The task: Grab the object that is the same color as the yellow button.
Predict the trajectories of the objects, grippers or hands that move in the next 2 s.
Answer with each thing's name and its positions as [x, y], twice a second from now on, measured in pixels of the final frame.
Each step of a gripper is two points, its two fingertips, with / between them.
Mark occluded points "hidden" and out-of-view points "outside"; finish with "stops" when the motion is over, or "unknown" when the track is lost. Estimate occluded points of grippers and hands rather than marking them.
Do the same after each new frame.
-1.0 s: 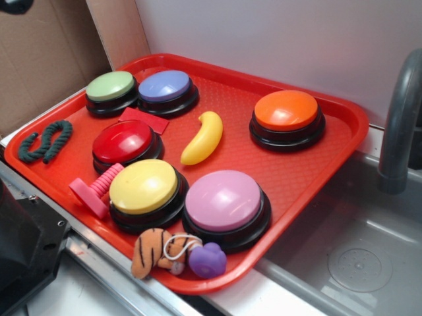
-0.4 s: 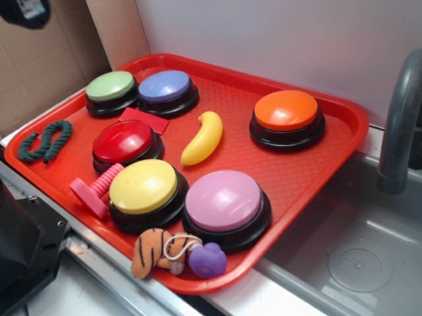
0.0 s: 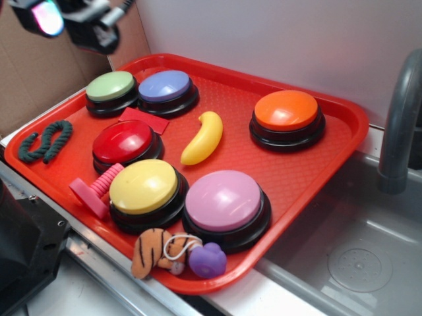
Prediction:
robot's right gripper: [65, 42]/[108, 53] [143, 83]/[187, 96] [177, 115]/[220, 127] [190, 134]/[231, 147] [204, 140]/[230, 147]

